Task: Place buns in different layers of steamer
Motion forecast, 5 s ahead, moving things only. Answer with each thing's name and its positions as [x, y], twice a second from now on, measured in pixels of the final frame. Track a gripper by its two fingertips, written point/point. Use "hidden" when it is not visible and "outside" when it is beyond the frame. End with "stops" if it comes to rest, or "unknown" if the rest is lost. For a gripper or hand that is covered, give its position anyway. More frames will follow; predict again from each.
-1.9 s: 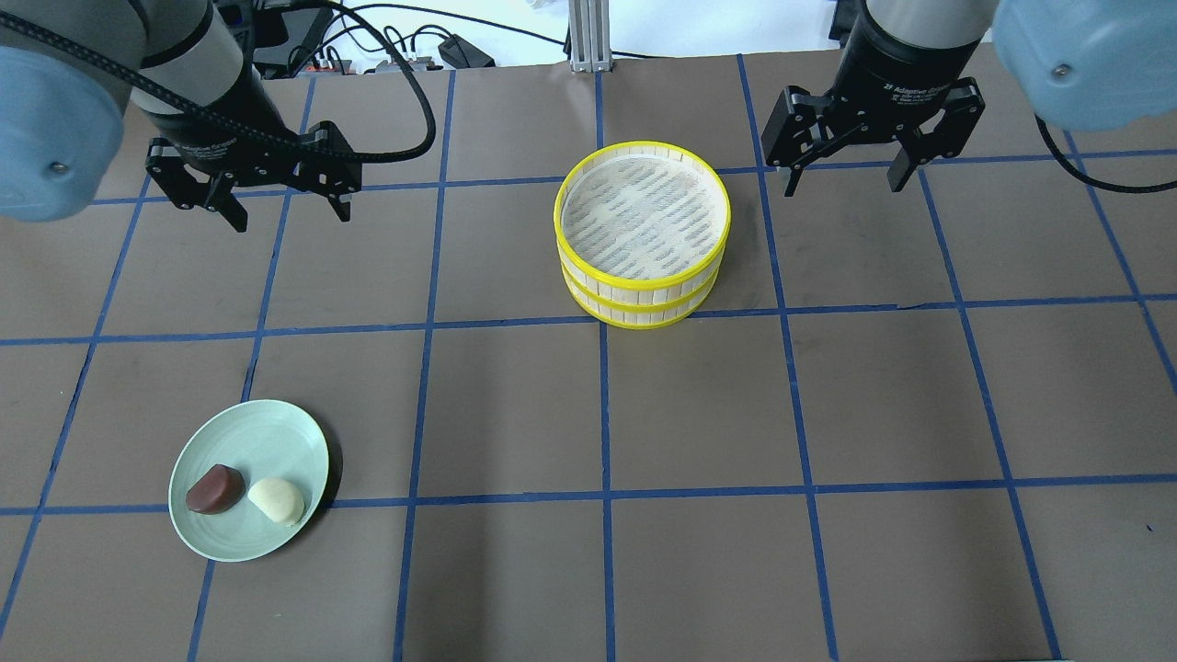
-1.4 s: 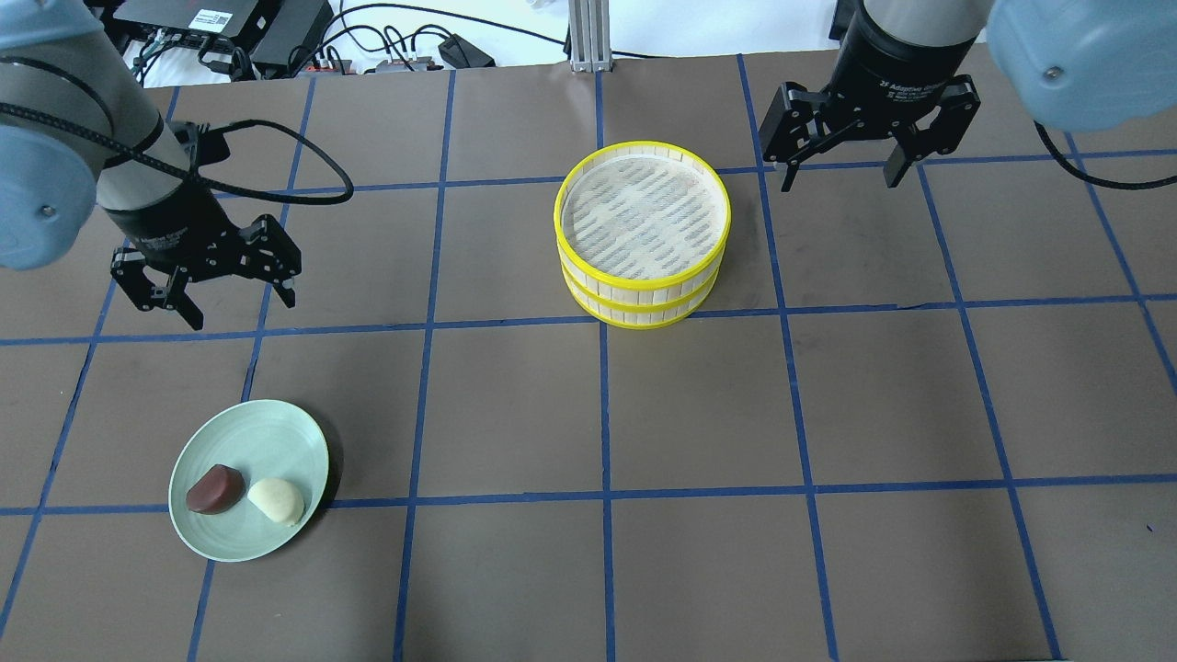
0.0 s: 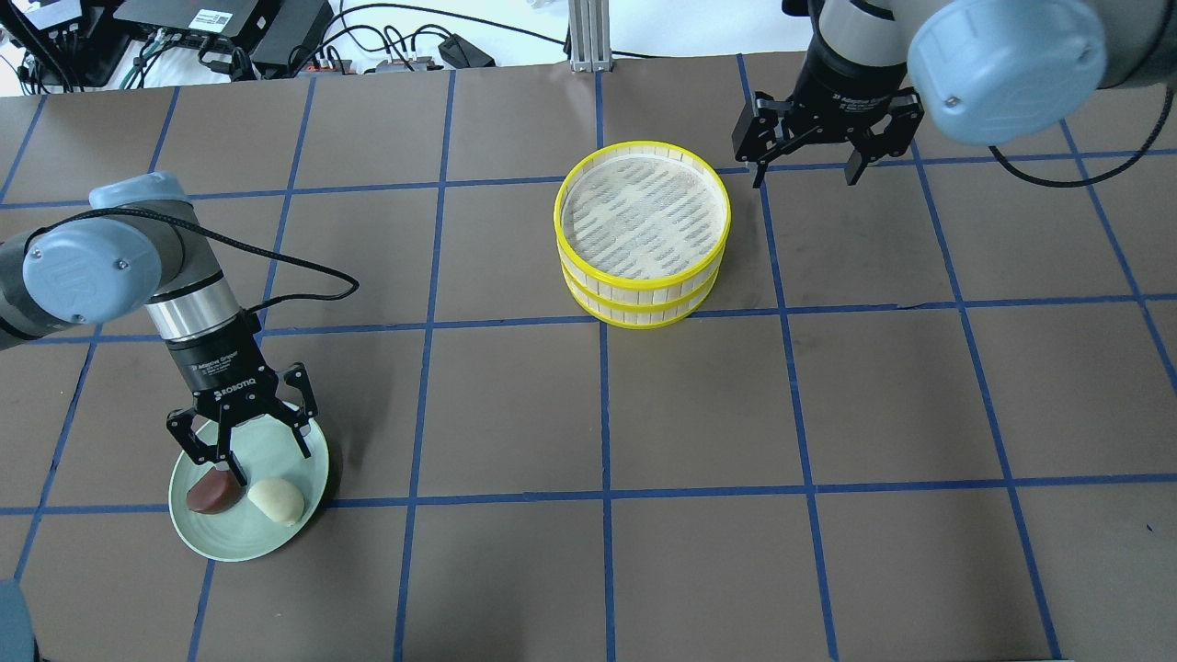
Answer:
white bun: [276, 498] [276, 498] [276, 498] [276, 498] [276, 498] [272, 494] [265, 423] [288, 328] [389, 246] [511, 194] [583, 208]
yellow-rimmed steamer layer: [642, 224] [642, 224] [642, 224] [642, 224] [642, 224] [645, 226] [678, 207] [743, 191] [805, 194] [841, 199] [842, 202]
robot's left gripper: [247, 482]/[306, 456] [244, 493]/[301, 466] [241, 498]/[297, 472] [241, 503]/[292, 479] [247, 506]/[294, 483] [263, 491]/[273, 486] [242, 423]/[250, 419] [285, 306]/[290, 303] [399, 216]/[405, 214] [501, 187]/[505, 185] [578, 204]/[583, 202]
robot's right gripper: [759, 180]/[845, 178] [722, 187]/[797, 192] [697, 206]/[764, 212] [691, 215]/[753, 221] [712, 222]/[736, 224] [730, 227]/[737, 228] [749, 201]/[756, 202] [848, 174]/[855, 174] [912, 172]/[919, 171] [928, 174]/[935, 173] [927, 177]/[934, 176]

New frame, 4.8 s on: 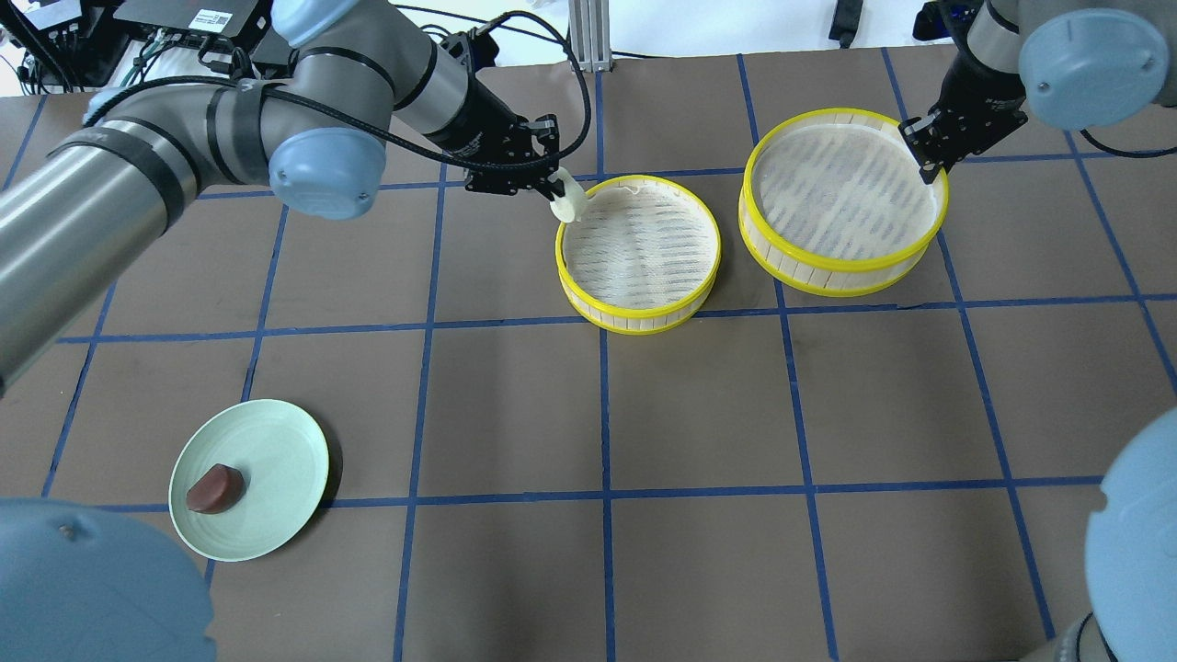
white bun: [568, 199] [607, 222] [612, 222] [616, 221] [616, 221] [616, 221] hidden hidden hidden hidden hidden
yellow-rimmed steamer layer: [842, 200] [842, 204] [842, 202] [840, 200] [790, 191] [722, 194] [657, 208] [641, 214] [637, 218] stops
robot's left gripper: [557, 195]/[562, 192] [602, 216]/[608, 213] [589, 225]/[630, 195] [511, 206]/[572, 171] [381, 202]/[450, 169] [254, 228]/[335, 222] [199, 338]/[267, 351] [179, 427]/[241, 440] [198, 459]/[253, 470] [201, 472]/[252, 480] [209, 488]/[256, 496]
robot's right gripper: [928, 176]/[935, 175] [926, 179]/[933, 178] [926, 179]/[932, 178] [927, 175]/[934, 174] [873, 174]/[880, 173] [773, 194]/[781, 194] [719, 215]/[726, 215] [717, 217]/[723, 218] [722, 217]/[728, 217] stops

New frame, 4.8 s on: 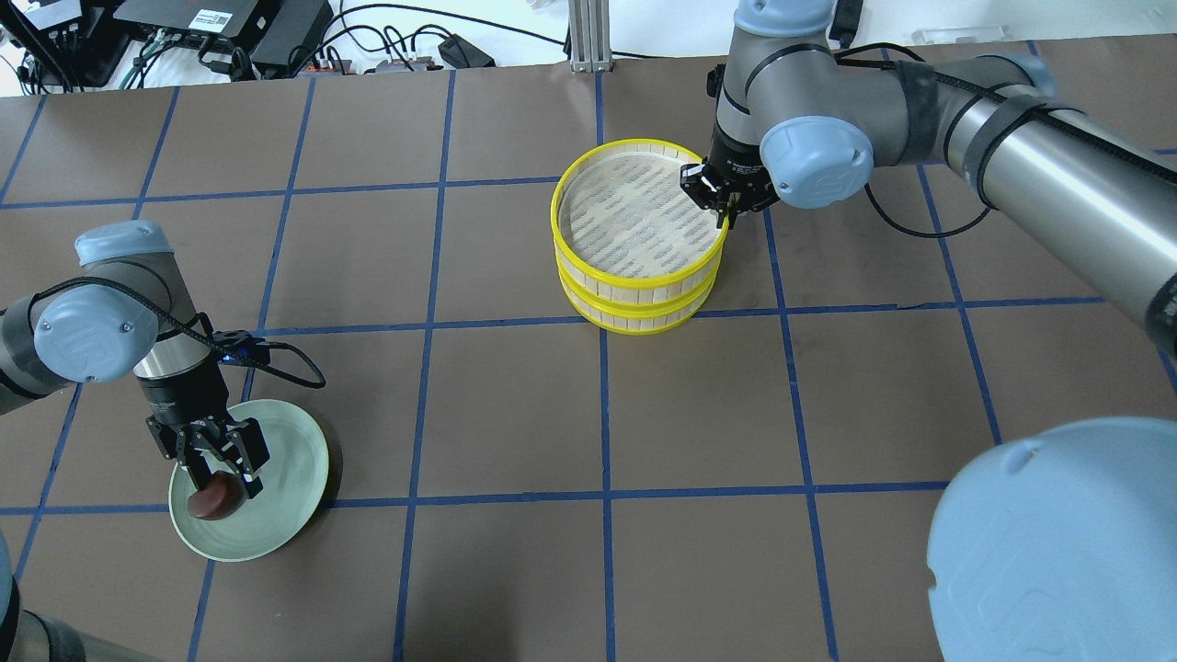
brown bun: [215, 495] [211, 496] [211, 499] [219, 500] [228, 451] [244, 372] [298, 295] [425, 185] [486, 155] [580, 188] [621, 212]
robot's left gripper: [207, 485]/[255, 492] [205, 487]/[252, 495] [200, 489]/[245, 496] [220, 497]/[230, 498] [231, 457]/[239, 457] [246, 366]/[253, 364] [317, 259]/[325, 256] [423, 166]/[429, 162] [510, 144]/[516, 139] [582, 179]/[588, 174] [616, 205]/[621, 201]
robot's right gripper: [723, 221]/[729, 222] [724, 229]/[730, 229] [720, 228]/[731, 230] [714, 193]/[768, 200] [787, 183]/[856, 189] [811, 189]/[892, 193] stops

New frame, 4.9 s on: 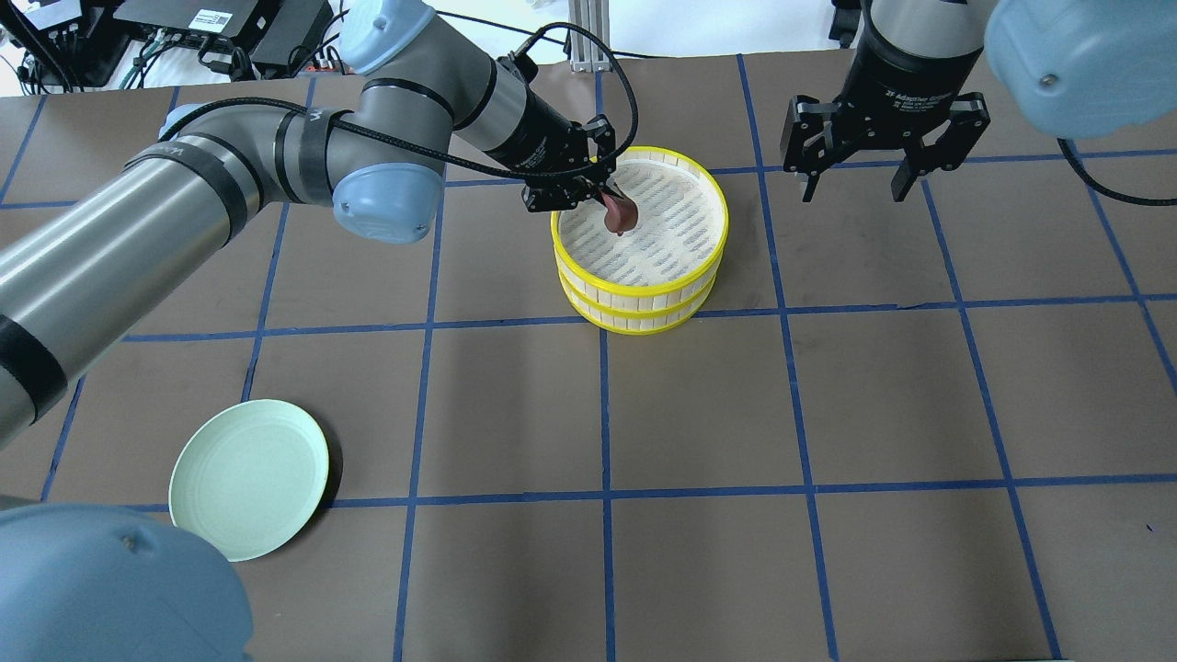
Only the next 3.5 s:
brown bun: [620, 211] [630, 215] [601, 215] [585, 214] stops
robot's left gripper: [613, 203]/[618, 199] [611, 217]/[640, 189] [588, 214]/[641, 164] [474, 208]/[538, 174] [293, 233]/[378, 218] [240, 260]/[335, 248] [244, 274]/[340, 262] [246, 276]/[341, 263]

